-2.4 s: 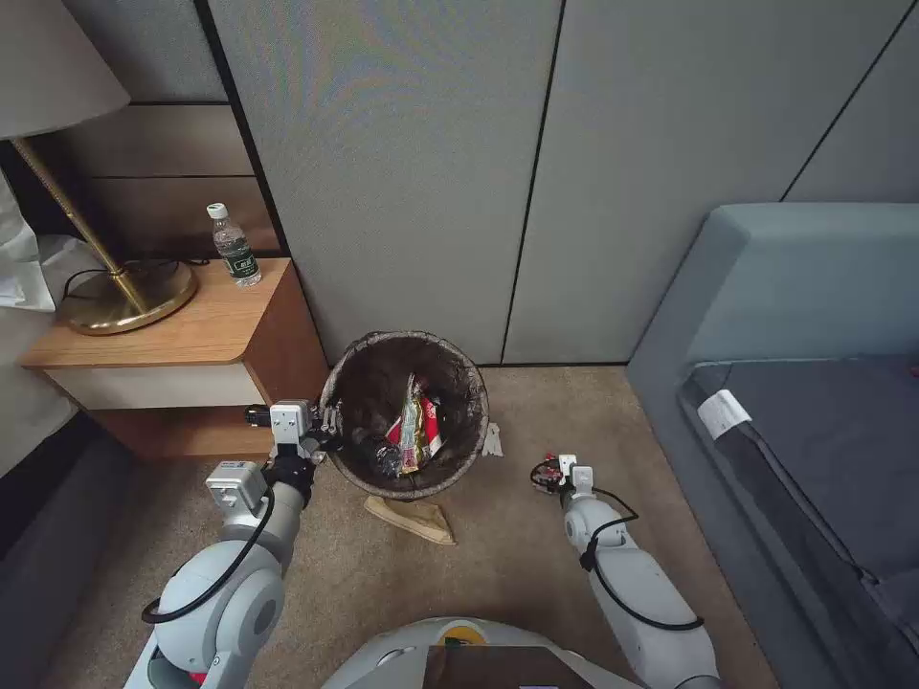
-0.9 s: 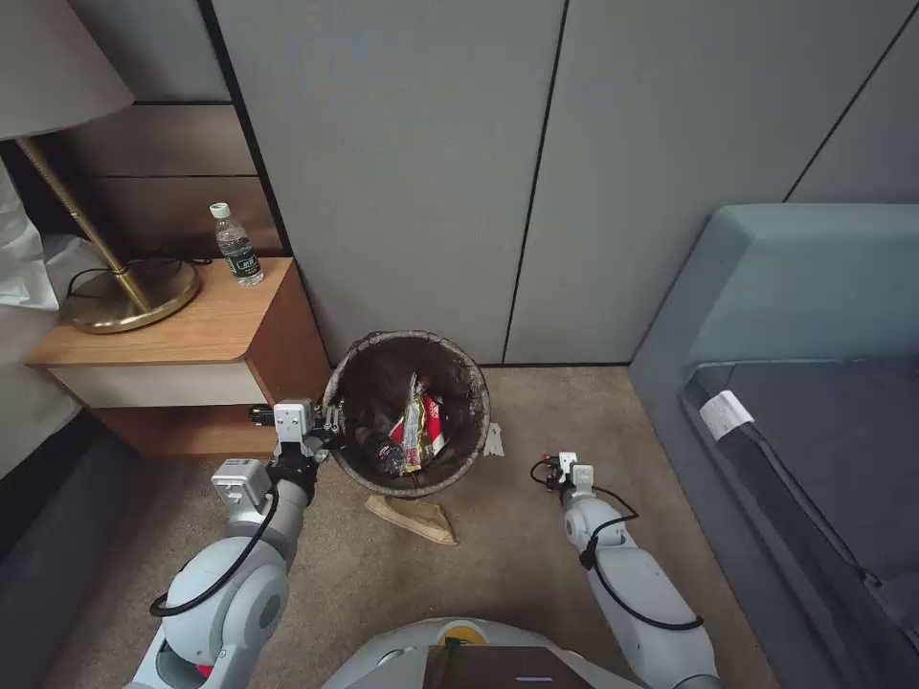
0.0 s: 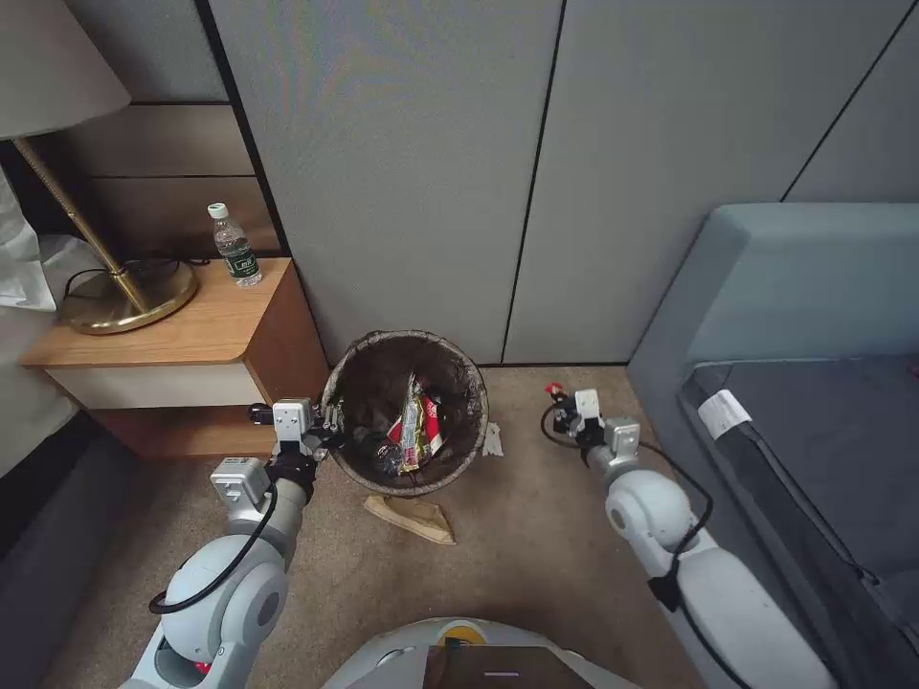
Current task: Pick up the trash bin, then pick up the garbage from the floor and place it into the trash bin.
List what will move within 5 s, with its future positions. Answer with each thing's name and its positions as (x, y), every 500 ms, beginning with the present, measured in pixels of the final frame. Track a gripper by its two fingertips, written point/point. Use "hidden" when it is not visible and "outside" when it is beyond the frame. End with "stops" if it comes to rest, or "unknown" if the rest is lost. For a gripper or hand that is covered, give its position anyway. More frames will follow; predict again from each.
small red wrapper: (556, 392) (496, 386) (436, 381) (403, 393) (371, 418) (407, 468) (416, 477) (414, 475) (409, 471) stops
robot's right gripper: (551, 388)/(551, 388) (499, 350)/(498, 350) (433, 374)/(433, 374) (404, 406)/(404, 406) (404, 393)/(380, 417) (420, 381)/(374, 426) (439, 348)/(390, 395) (519, 302)/(464, 332) (581, 310)/(525, 325) (588, 364)/(539, 372) (561, 407)/(517, 417)

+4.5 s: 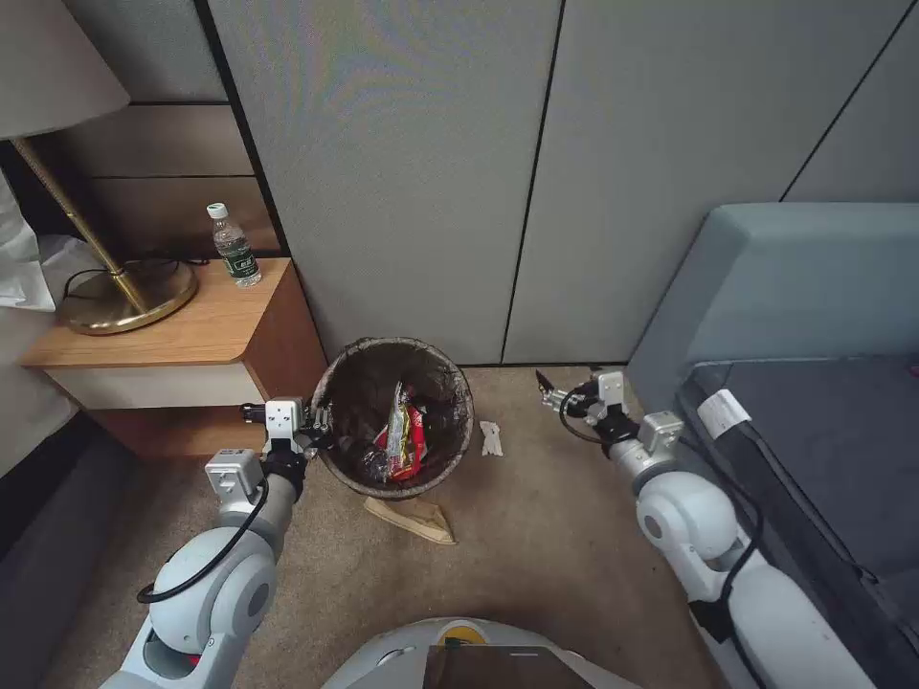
robot's right gripper: (588, 364)/(539, 372) (561, 407)/(517, 417) (563, 425)/(522, 437) (554, 429)/(516, 441) (538, 435)/(503, 448) (526, 436)/(492, 452) (516, 431)/(482, 446) (507, 428)/(474, 443) (505, 432)/(475, 446) (497, 438)/(485, 443) (492, 444)/(492, 444)

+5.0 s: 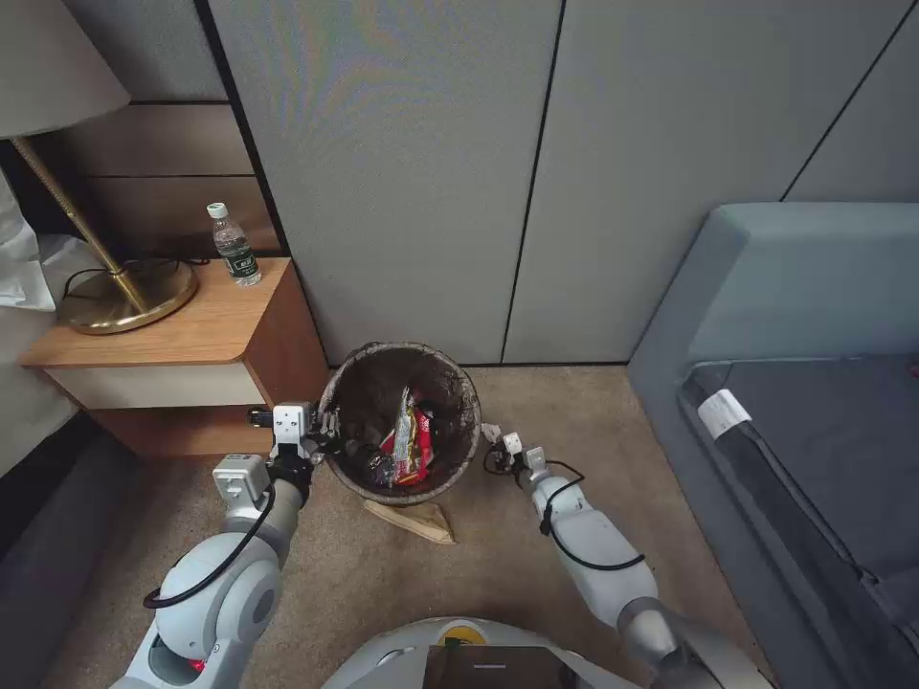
crumpled white tissue: (492, 438) (497, 435) (515, 383) (527, 342) (469, 344) (412, 376) (389, 402) (418, 458) stops
robot's right gripper: (492, 444)/(492, 444) (500, 440)/(500, 440) (520, 392)/(519, 392) (533, 350)/(533, 350) (484, 337)/(484, 337) (413, 410)/(413, 410) (401, 410)/(392, 423) (416, 385)/(379, 430) (440, 346)/(391, 397) (554, 282)/(496, 305) (635, 314)/(570, 326)

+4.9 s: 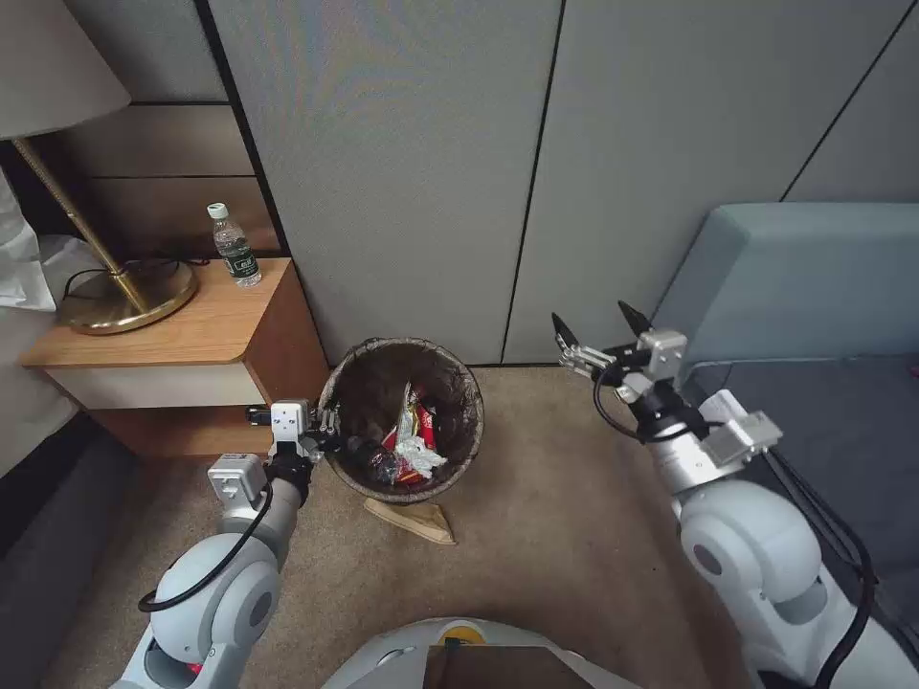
brown paper bag: (411, 518) (411, 518) (416, 517) (434, 515) (455, 513) (475, 513) (494, 517) (514, 523) (524, 525) stops
robot's right gripper: (623, 307)/(560, 319) (665, 361)/(592, 366) (669, 358)/(596, 361) (672, 356)/(599, 359) (670, 355)/(599, 358) (667, 354)/(596, 358) (665, 354)/(595, 357) (661, 355)/(591, 360) (649, 371)/(584, 380) (615, 407)/(560, 424) (587, 449)/(541, 470)

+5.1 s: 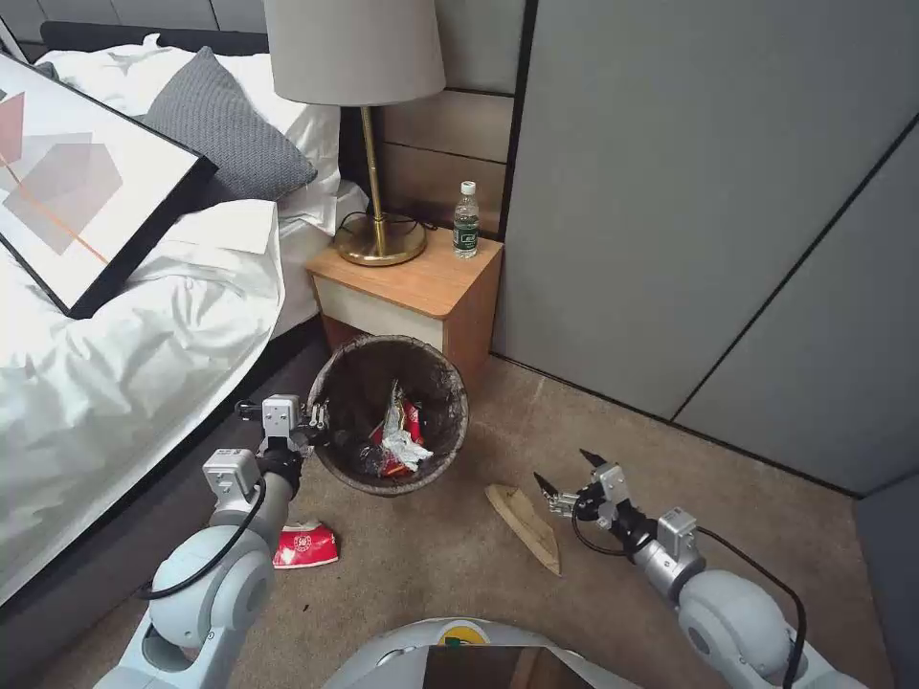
brown paper bag: (524, 525) (524, 525) (524, 525) (524, 525) (524, 525) (524, 525) (525, 524) (528, 514) (537, 478) (551, 420) (566, 362)
robot's right gripper: (582, 453)/(538, 475) (567, 468)/(529, 493) (570, 485)/(536, 508) (560, 491)/(528, 513) (545, 499)/(513, 522) (542, 507)/(514, 526) (530, 514)/(518, 522) (526, 516)/(525, 516) (540, 477)/(540, 477) (581, 429)/(580, 429) (596, 348)/(596, 349)

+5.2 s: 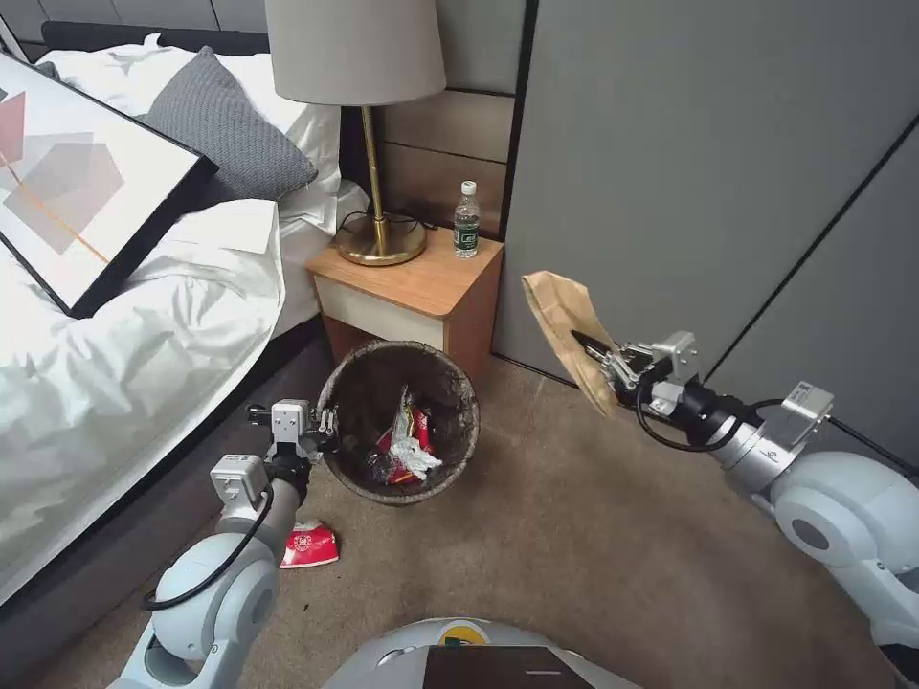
brown paper bag: (572, 339) (490, 342) (415, 367) (404, 390) (406, 429) (406, 436) (406, 436) (404, 436) (401, 434) stops
robot's right gripper: (571, 334)/(571, 334) (498, 341)/(498, 342) (427, 369)/(427, 369) (415, 387)/(415, 388) (415, 381)/(400, 399) (431, 357)/(392, 401) (483, 316)/(434, 360) (601, 327)/(538, 347) (663, 372)/(591, 380) (687, 385)/(611, 386) (695, 384)/(619, 386)

